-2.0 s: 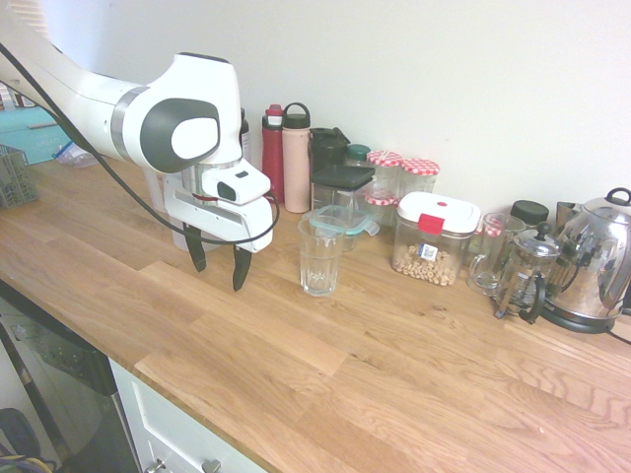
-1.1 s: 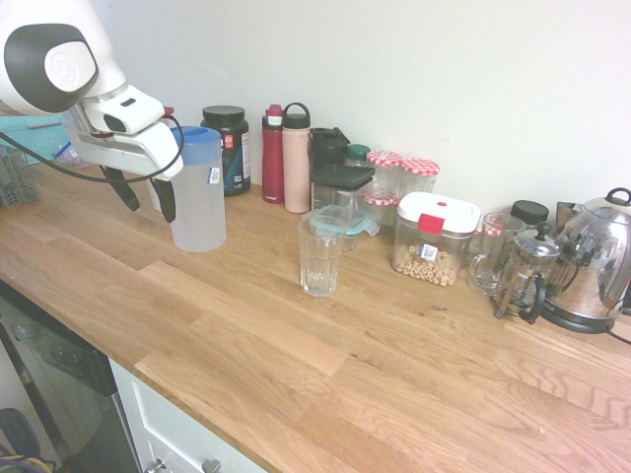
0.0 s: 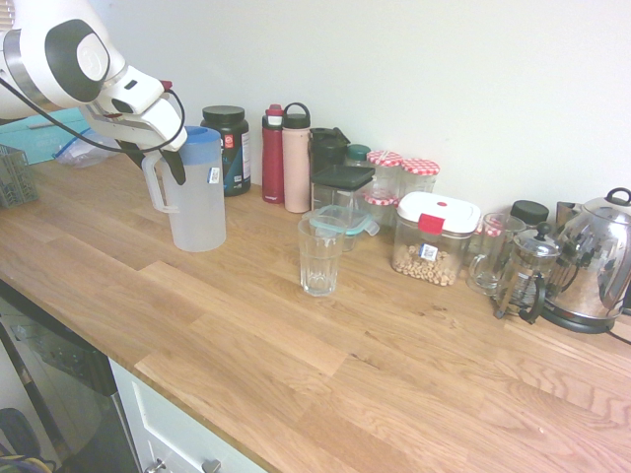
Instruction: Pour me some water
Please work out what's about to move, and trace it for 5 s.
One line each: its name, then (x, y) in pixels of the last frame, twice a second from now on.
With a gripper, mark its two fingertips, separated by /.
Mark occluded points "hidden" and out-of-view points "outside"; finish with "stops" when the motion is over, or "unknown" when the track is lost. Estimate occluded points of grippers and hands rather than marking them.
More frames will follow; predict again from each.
translucent pitcher with blue lid: (192, 188) (193, 187) (194, 186) (185, 186) (153, 182) (188, 212) (220, 238) (296, 258) (355, 253) (368, 242) (375, 247)
gripper: (183, 178)/(153, 171) (179, 177)/(161, 173) (174, 176)/(167, 175) (164, 175)/(161, 175) (118, 166)/(116, 166) (162, 193)/(159, 193) (193, 213)/(189, 212) (298, 243)/(293, 243) (381, 225)/(376, 224) (391, 200)/(387, 200) (394, 185)/(390, 187)

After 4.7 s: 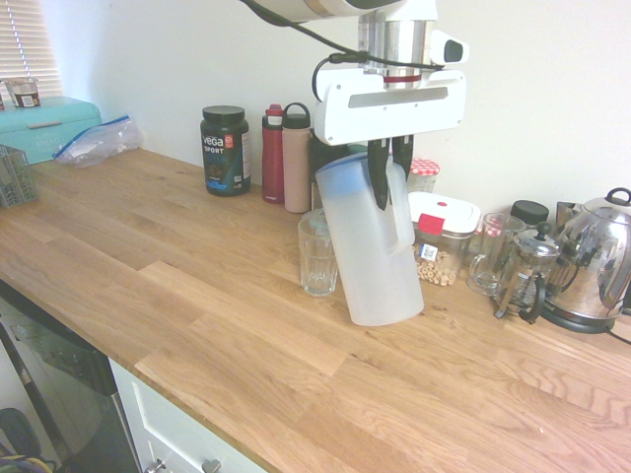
translucent pitcher with blue lid: (373, 238) (377, 252) (376, 261) (381, 256) (387, 245) (391, 241) (389, 237) (365, 229) (303, 210) (210, 181) (175, 170)
gripper: (390, 196)/(386, 197) (392, 187)/(388, 188) (378, 209)/(374, 211) (387, 195)/(383, 197) (390, 196)/(386, 198) (391, 177)/(386, 179) (394, 217)/(388, 217) (358, 210)/(353, 209) (302, 193)/(298, 193) (186, 168)/(182, 168) (141, 151)/(137, 151)

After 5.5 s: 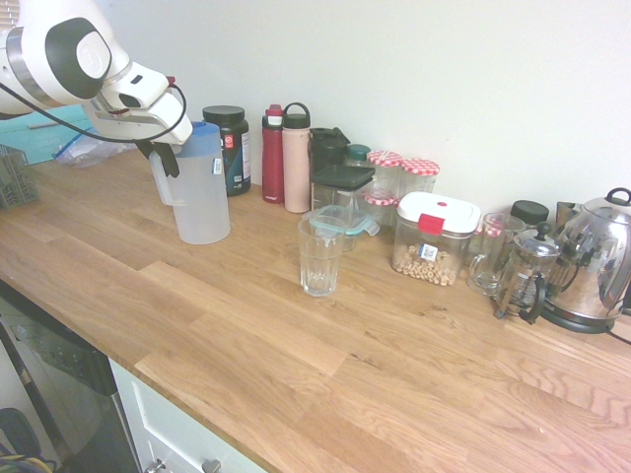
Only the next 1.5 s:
gripper: (173, 170)/(170, 170) (169, 173)/(166, 172) (148, 178)/(141, 177) (89, 178)/(67, 174)

